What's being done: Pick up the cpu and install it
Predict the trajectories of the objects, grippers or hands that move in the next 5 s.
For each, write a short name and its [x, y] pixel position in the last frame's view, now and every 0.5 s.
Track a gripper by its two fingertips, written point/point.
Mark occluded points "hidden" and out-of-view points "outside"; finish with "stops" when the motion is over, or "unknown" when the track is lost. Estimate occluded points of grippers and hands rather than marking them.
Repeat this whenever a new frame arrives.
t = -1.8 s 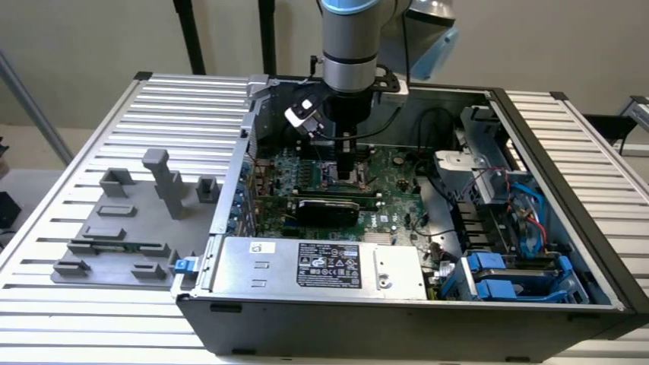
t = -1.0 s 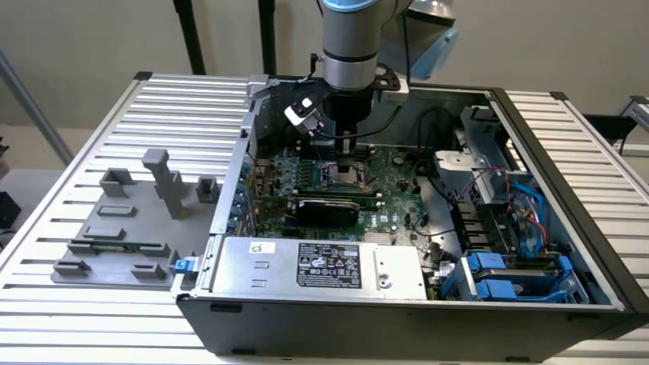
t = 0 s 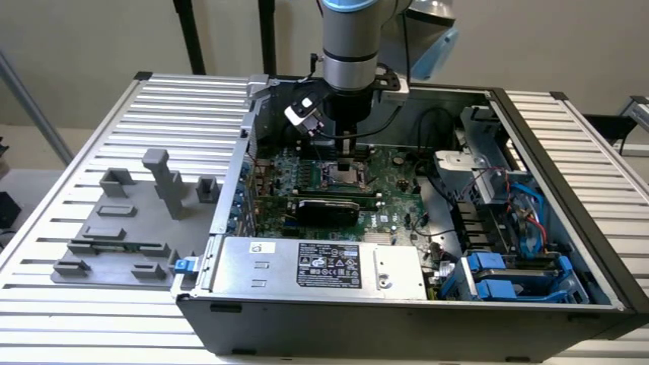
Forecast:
gripper: [343, 170]/[343, 170] [343, 170]/[343, 170] [343, 170]/[343, 170] [348, 170]/[348, 170] [356, 165]/[356, 164] [365, 158]/[365, 158] [378, 153]/[378, 153] [387, 151]/[387, 151] stops

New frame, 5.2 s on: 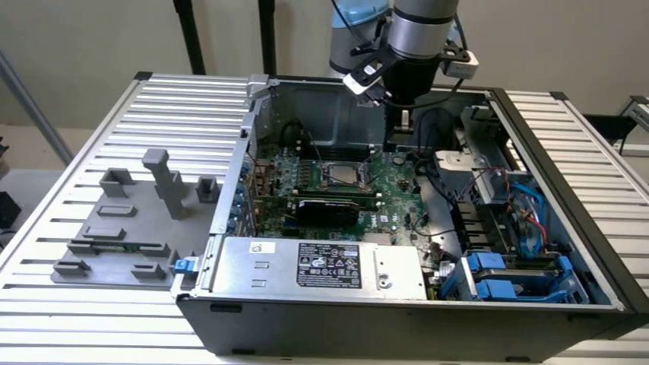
gripper: [388, 151]/[388, 151] [393, 152]/[393, 152] [396, 153]/[396, 153] [397, 156]/[397, 155] [398, 158]/[398, 158] [398, 161]/[398, 160] [395, 161]/[395, 160] [391, 161]/[391, 160] [386, 160]/[386, 160] [379, 160]/[379, 160] [369, 160]/[369, 160]

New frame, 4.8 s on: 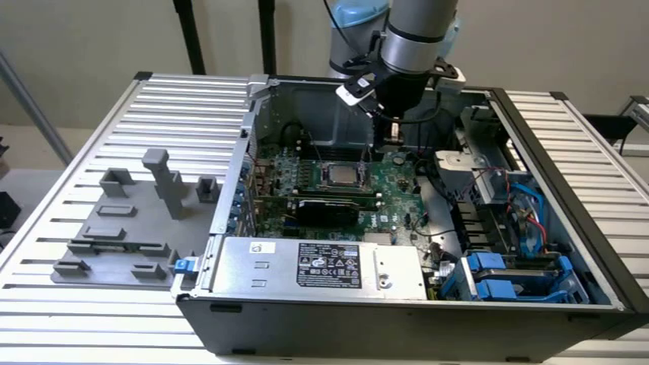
metal CPU socket retention plate: [363, 163] [357, 166] [347, 172] stops
gripper: [373, 160]/[373, 160] [363, 160]/[363, 159] [351, 159]/[351, 159] [338, 159]/[338, 159] [324, 159]/[324, 159] [311, 161]/[311, 160] [306, 163]/[306, 163] [308, 164]/[308, 164] [307, 161]/[307, 160] [307, 155]/[307, 154] [307, 154]/[307, 153]

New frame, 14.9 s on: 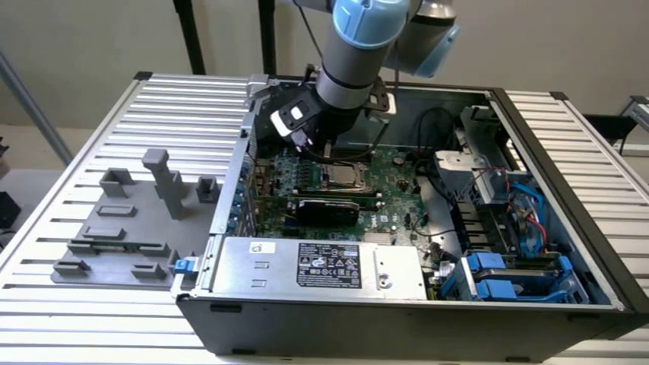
gripper: [316, 161]/[316, 161] [319, 162]/[319, 161] [320, 164]/[320, 164] [321, 166]/[321, 166] [321, 165]/[321, 165] [322, 161]/[322, 161] [322, 163]/[322, 162] [322, 166]/[322, 166] [322, 170]/[322, 170] [323, 172]/[323, 172] [323, 175]/[323, 175]

